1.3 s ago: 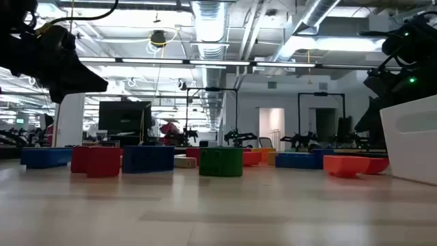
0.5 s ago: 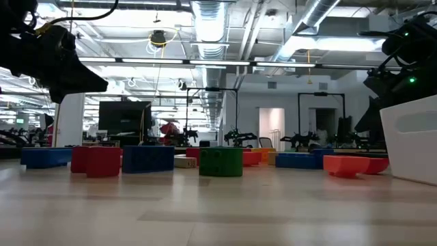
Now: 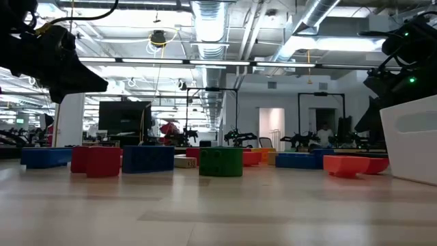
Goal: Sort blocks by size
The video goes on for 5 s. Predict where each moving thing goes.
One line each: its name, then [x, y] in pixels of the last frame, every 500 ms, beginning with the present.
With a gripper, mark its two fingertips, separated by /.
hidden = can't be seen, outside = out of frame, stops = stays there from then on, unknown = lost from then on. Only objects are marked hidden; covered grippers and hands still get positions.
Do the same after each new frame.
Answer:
robot's left gripper: [106, 91]/[106, 88] [106, 91]/[106, 88] [106, 91]/[106, 88] [106, 90]/[107, 87] [108, 85]/[109, 80] [108, 85]/[109, 79] [115, 68]/[116, 61] [124, 47]/[125, 41] [121, 21]/[122, 14] [128, 51]/[130, 46] [143, 57]/[145, 49]
robot's right gripper: [355, 130]/[356, 131] [355, 130]/[356, 131] [355, 130]/[356, 131] [355, 130]/[356, 131] [355, 130]/[356, 131] [355, 130]/[356, 131] [331, 95]/[332, 97] [331, 95]/[332, 97] [322, 30]/[322, 33] [315, 78]/[317, 83] [317, 116]/[342, 125]

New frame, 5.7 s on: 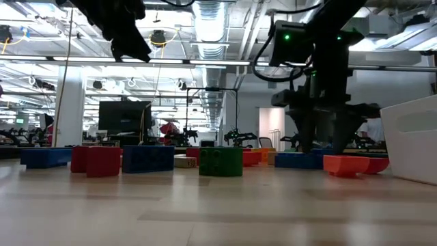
dark blue block: [323, 159] [324, 159] [329, 158] [334, 119] [387, 79] hidden hidden hidden hidden hidden hidden
rounded blue block: [298, 161] [301, 161] [307, 161] [315, 161] stops
red curved block: [371, 165] [371, 165] [371, 165] [371, 165] [371, 165] [371, 165] [371, 165] [372, 165] [372, 165] [372, 165] [377, 156]
robot's left gripper: [149, 62]/[150, 55] [155, 71]/[156, 64] [156, 70]/[157, 63] [158, 69]/[160, 61] [172, 54]/[175, 44] [174, 52]/[177, 43] [171, 54]/[173, 45] [167, 61]/[169, 52] [157, 58]/[160, 49] [151, 59]/[154, 51] [150, 60]/[153, 52]
robot's right gripper: [309, 156]/[338, 159] [314, 160]/[335, 161] [325, 156]/[336, 156] [329, 124]/[336, 127] [386, 66]/[385, 78] outside outside [350, 85]/[363, 94] [352, 134]/[358, 135] [373, 156]/[377, 154] [377, 171]/[382, 169]

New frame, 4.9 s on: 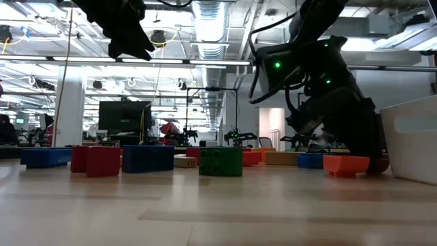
red curved block: [373, 165] [395, 118] [416, 70] hidden hidden hidden hidden hidden hidden hidden hidden
orange curved block: [346, 165] [346, 165] [346, 165] [346, 165] [346, 165] [346, 165] [346, 165] [346, 165] [349, 165] [341, 161] [306, 95]
robot's left gripper: [150, 60]/[153, 52] [150, 60]/[153, 52] [154, 57]/[156, 50] [162, 48]/[162, 40] [154, 55]/[156, 47] [147, 62]/[149, 53] [147, 61]/[147, 54] [148, 61]/[147, 54] [147, 61]/[147, 55] [146, 65]/[148, 59] [147, 65]/[150, 59]
robot's right gripper: [378, 171]/[383, 169] [350, 129]/[356, 132] [403, 72]/[409, 84] outside [333, 69]/[355, 83] [314, 111]/[335, 116] [334, 138]/[356, 137] [340, 155]/[365, 152] [341, 167]/[359, 166] [341, 163]/[346, 164] [279, 85]/[281, 100]

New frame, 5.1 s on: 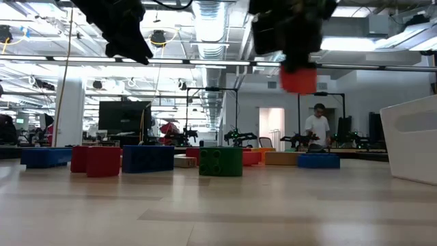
orange curved block: [298, 79] [423, 108] hidden hidden hidden hidden hidden hidden hidden hidden hidden
long blue block: [46, 157] [46, 157] [46, 157] [46, 157] [46, 157] [46, 157] [46, 157] [46, 157] [45, 157] [57, 149] [87, 127]
robot's left gripper: [148, 64]/[152, 58] [164, 50]/[166, 45] [162, 53]/[165, 46] [164, 57]/[168, 47] [150, 86]/[157, 74] [151, 86]/[160, 68] outside [26, 99]/[45, 95] [29, 148]/[67, 141] [40, 162]/[69, 157] [95, 132]/[105, 126]
robot's right gripper: [292, 72]/[293, 88] [428, 102]/[426, 118] [358, 66]/[361, 88] [299, 78]/[291, 93] [297, 90]/[291, 101] [314, 85]/[305, 95] [307, 88]/[300, 96] [291, 84]/[288, 94] [285, 78]/[283, 89] [284, 78]/[283, 89] [299, 63]/[296, 77]

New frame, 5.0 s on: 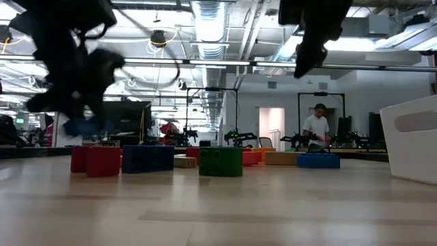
long blue block: [87, 127] [161, 61] [199, 37] [212, 3] [211, 2] [212, 2] [212, 2] [212, 1] hidden hidden hidden
robot's left gripper: [95, 132]/[105, 126] [171, 67]/[174, 54] [208, 43]/[207, 31] outside outside outside outside [219, 6]/outside [197, 35]/[199, 12] [180, 52]/[186, 34] [175, 56]/[179, 37]
robot's right gripper: [299, 63]/[296, 77] [244, 11]/[241, 30] [217, 17]/[225, 39] [207, 3]/[214, 27] outside/[209, 17] [206, 1]/[210, 23] outside/[206, 11] outside/[208, 14] [242, 3]/[241, 23] outside outside

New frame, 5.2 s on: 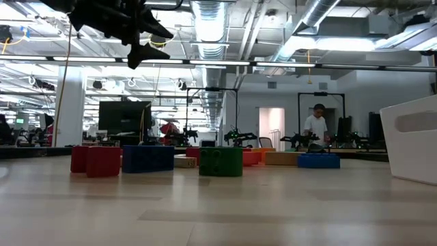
robot's left gripper: [170, 58]/[173, 39] [163, 55]/[165, 37] [161, 58]/[164, 40] [160, 60]/[165, 40] [162, 57]/[168, 35] [165, 50]/[170, 27] [162, 53]/[168, 30] [162, 58]/[167, 39] [159, 65]/[166, 52] [163, 60]/[169, 46] [163, 60]/[169, 46]
robot's right gripper: outside outside outside [345, 75]/[342, 88] [330, 124]/[318, 128] [331, 157]/[317, 156] [338, 169]/[328, 167] [365, 112]/[361, 117] outside outside outside

